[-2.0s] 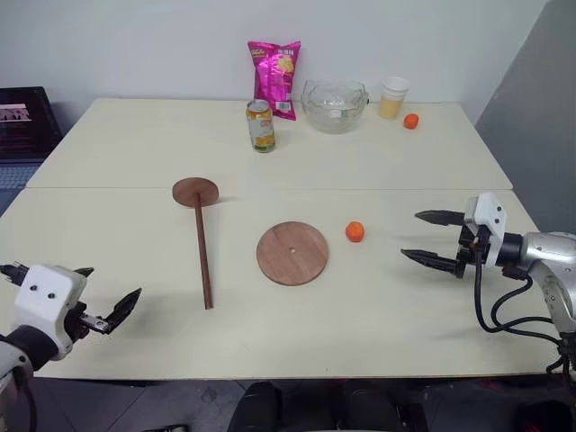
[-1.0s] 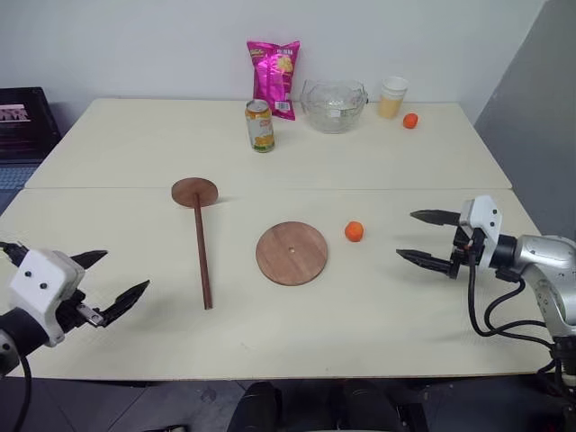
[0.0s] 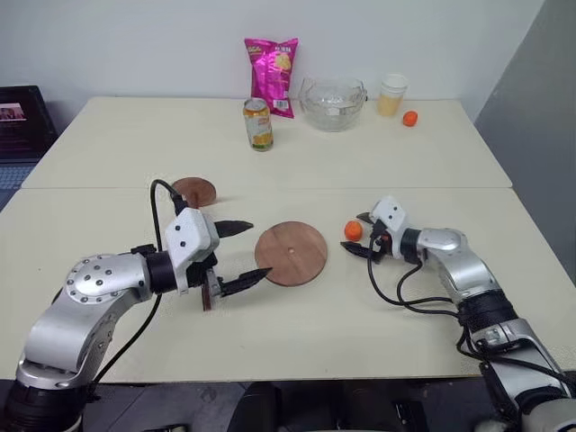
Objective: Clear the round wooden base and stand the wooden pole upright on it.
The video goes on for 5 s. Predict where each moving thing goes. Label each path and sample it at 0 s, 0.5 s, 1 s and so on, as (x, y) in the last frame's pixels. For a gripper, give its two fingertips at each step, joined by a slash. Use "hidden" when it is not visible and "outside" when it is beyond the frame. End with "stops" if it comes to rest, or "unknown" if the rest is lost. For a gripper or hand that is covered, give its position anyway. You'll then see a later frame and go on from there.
small orange fruit: (355, 231) (385, 225) (429, 223) (462, 230) (462, 231) hidden (469, 234) (469, 234) hidden hidden hidden
left gripper: (273, 267)/(255, 225) (300, 261)/(283, 218) (337, 255)/(322, 210) (352, 250)/(336, 207) (278, 205)/(246, 172) (199, 213)/(155, 198) (200, 214)/(159, 198) (216, 225)/(176, 209) (223, 227)/(183, 212) (223, 228)/(192, 216) (217, 226)/(198, 218)
right gripper: (340, 243)/(356, 216) (371, 231)/(386, 215) (415, 225)/(431, 217) (446, 229)/(467, 218) (422, 208)/(456, 186) (356, 246)/(372, 206) (312, 291)/(319, 241) (320, 281)/(328, 233) (326, 273)/(331, 226) (328, 275)/(332, 228) (332, 277)/(335, 230)

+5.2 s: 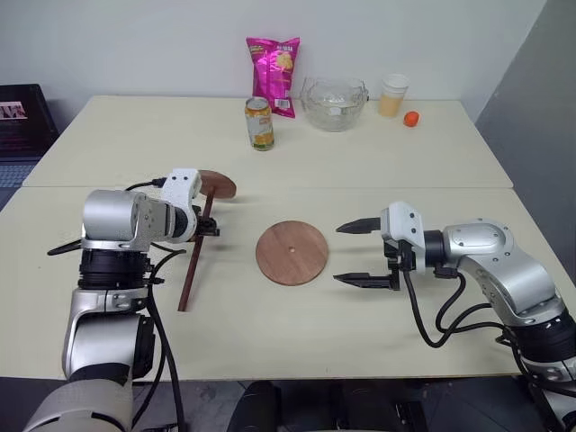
wooden pole with round top: (203, 227) (211, 197) (263, 121) (294, 137) (300, 156) (299, 164) (297, 166) (293, 170) (289, 174) (286, 178) (282, 183)
left gripper: (215, 226)/(200, 219) (226, 196)/(212, 191) (284, 130)/(274, 126) (315, 146)/(307, 142) (319, 164)/(312, 159) (318, 174)/(311, 168) (317, 175)/(310, 169) (314, 180)/(307, 174) (309, 183)/(302, 178) (306, 187)/(299, 182) (303, 191)/(296, 186)
right gripper: (333, 277)/(336, 230) (340, 269)/(344, 224) (350, 271)/(360, 225) (345, 274)/(362, 231) (343, 274)/(363, 235) (339, 276)/(359, 238) (338, 279)/(357, 240) (338, 281)/(357, 241) (338, 282)/(356, 242) stops

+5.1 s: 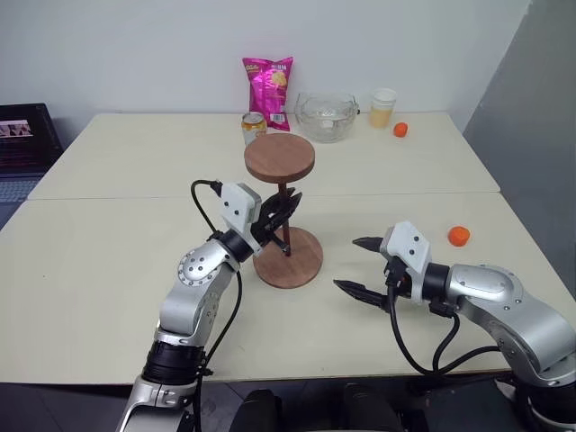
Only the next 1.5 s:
left gripper: (302, 192)/(295, 187) (299, 229)/(283, 216) (282, 244)/(262, 217) (228, 260)/(204, 230)
right gripper: (333, 281)/(352, 241) (331, 279)/(351, 240) (330, 278)/(349, 238) (347, 271)/(361, 228)

